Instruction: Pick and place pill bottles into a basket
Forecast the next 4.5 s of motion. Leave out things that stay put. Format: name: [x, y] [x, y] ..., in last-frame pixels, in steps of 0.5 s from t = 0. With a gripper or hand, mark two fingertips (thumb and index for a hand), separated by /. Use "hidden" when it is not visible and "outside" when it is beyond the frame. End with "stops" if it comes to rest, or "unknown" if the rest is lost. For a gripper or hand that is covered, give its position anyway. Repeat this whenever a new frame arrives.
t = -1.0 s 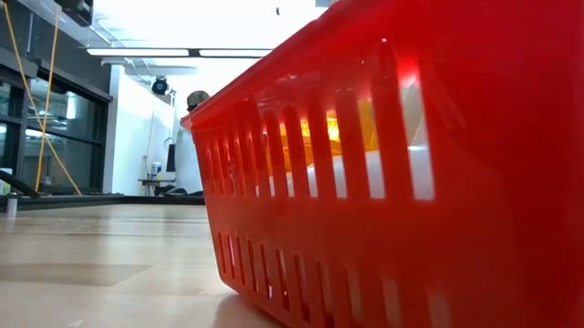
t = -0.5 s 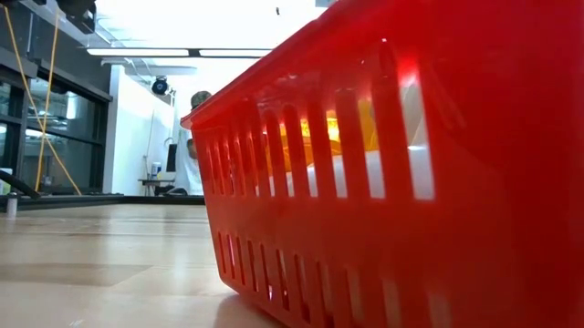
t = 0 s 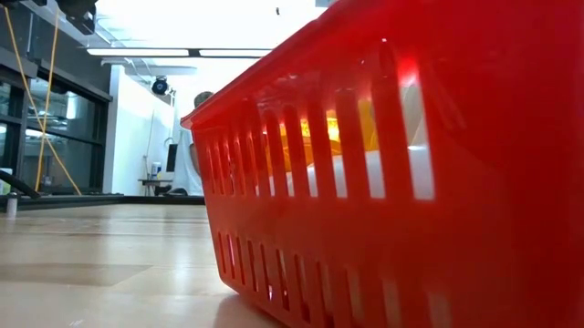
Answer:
human hand: outside outside outside outside outside outside [203, 196]/[202, 202] [195, 196]/[192, 202] [216, 106]/[208, 96] [222, 85]/[215, 65]
robot's left gripper: outside outside [117, 34]/[93, 1] [131, 18]/outside [138, 31]/[107, 9] [146, 46]/[119, 29] [152, 100]/[124, 80] [150, 144]/[125, 126] stops
robot's right gripper: [459, 24]/[457, 38] [442, 56]/[440, 69] [447, 77]/[441, 90] [449, 81]/[443, 93] [449, 88]/[444, 100] [450, 96]/[445, 107] [460, 129]/[456, 139] [455, 140]/[453, 145] [456, 146]/[456, 147] [455, 147]/[455, 147]

